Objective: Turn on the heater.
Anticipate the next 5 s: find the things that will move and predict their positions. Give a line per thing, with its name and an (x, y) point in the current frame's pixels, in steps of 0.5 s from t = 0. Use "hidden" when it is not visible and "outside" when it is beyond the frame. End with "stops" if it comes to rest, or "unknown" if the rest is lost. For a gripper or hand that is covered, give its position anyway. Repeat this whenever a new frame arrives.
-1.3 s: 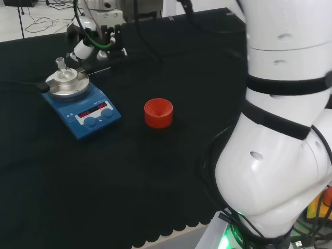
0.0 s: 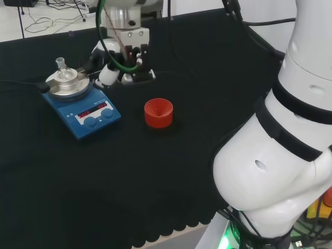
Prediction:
robot's hand: (105, 80) (86, 83) (92, 103) (112, 112) (111, 114) (111, 114) (110, 114) (108, 115) stops

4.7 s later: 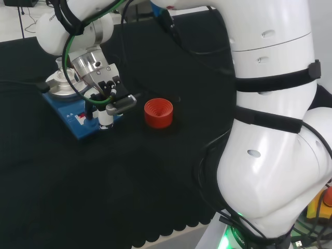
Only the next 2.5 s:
robot's hand: (108, 118) (108, 118) (109, 118) (107, 120) (108, 119) (106, 110)

